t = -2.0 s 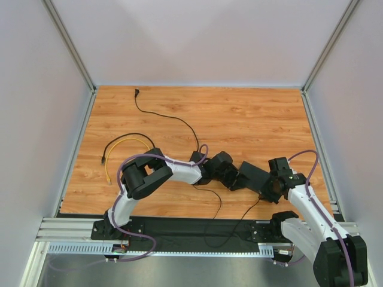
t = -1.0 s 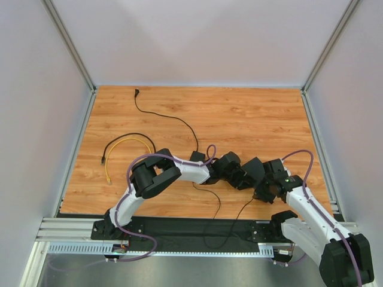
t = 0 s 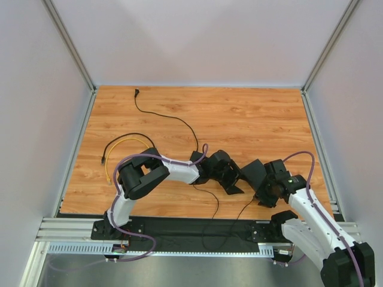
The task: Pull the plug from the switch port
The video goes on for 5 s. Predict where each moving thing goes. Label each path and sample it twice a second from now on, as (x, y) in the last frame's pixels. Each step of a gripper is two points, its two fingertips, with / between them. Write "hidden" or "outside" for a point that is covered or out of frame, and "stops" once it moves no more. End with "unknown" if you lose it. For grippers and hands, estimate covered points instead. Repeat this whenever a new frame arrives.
robot's left gripper: (243, 191)/(251, 181) (233, 185)/(241, 184) (243, 194)/(248, 197) (244, 192)/(250, 197) (250, 197)/(255, 202) (252, 196)/(254, 198) (252, 198)/(253, 199) stops
robot's right gripper: (254, 200)/(258, 203) (262, 179)/(273, 188) (272, 181)/(278, 188) (268, 178)/(273, 184) (268, 179)/(270, 182) (270, 178)/(272, 180) (269, 179)/(270, 180) (268, 178)/(269, 179) (264, 180)/(265, 181) stops

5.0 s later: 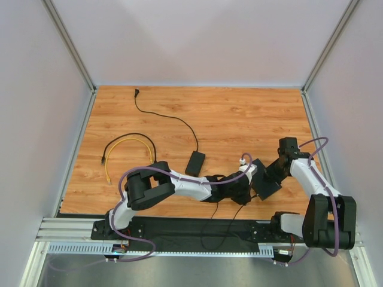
black barrel plug on thin cable: (254, 196) (243, 200) (224, 164) (198, 120) (199, 132) stops
robot's left gripper: (250, 200)/(250, 200) (241, 203)/(241, 203) (219, 163)/(219, 163) (196, 121)/(196, 121) (191, 121)/(200, 122) (230, 149)/(231, 149) (234, 160)/(235, 161) (242, 167)/(243, 167) (241, 178)/(241, 178) (248, 196)/(248, 196) (246, 192)/(246, 192)
robot's right gripper: (265, 180)/(266, 181) (265, 180)/(266, 181) (265, 178)/(266, 180) (262, 181)/(263, 182) (256, 187)/(258, 188) (257, 193)/(260, 195) (283, 191)/(284, 194) (281, 194)/(282, 196) (283, 190)/(284, 192) (282, 175)/(284, 177) (283, 175)/(285, 177)

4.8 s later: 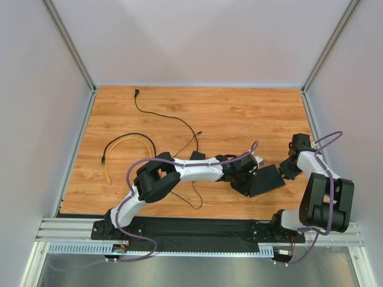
black network switch: (264, 181) (264, 181) (260, 176) (257, 174) (254, 173) (256, 172) (254, 173) (254, 173) (254, 173) (257, 171) (260, 169)
robot's left gripper: (247, 195)/(247, 195) (245, 189)/(245, 189) (242, 169)/(243, 169) (235, 153)/(238, 154) (235, 176)/(235, 176) (240, 173)/(240, 173) (248, 162)/(248, 162) (238, 157)/(238, 157) (223, 167)/(223, 167) (235, 176)/(235, 176) (235, 159)/(235, 159)
robot's right gripper: (283, 175)/(285, 177) (282, 174)/(284, 176) (277, 176)/(280, 179) (266, 174)/(268, 177) (269, 163)/(272, 165) (271, 171)/(274, 174) (261, 183)/(264, 185) (261, 178)/(263, 181) (258, 177)/(261, 179) (256, 181)/(259, 183) (257, 178)/(260, 180)

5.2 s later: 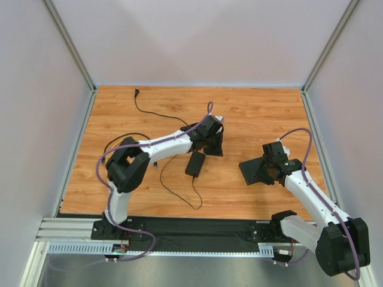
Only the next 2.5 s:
robot's left gripper: (222, 155)/(222, 155) (176, 164)/(179, 165) (164, 193)/(173, 192) (167, 185)/(172, 185) stops
robot's right gripper: (254, 176)/(258, 179) (246, 173)/(255, 177) (239, 167)/(254, 176) (246, 162)/(253, 171) stops

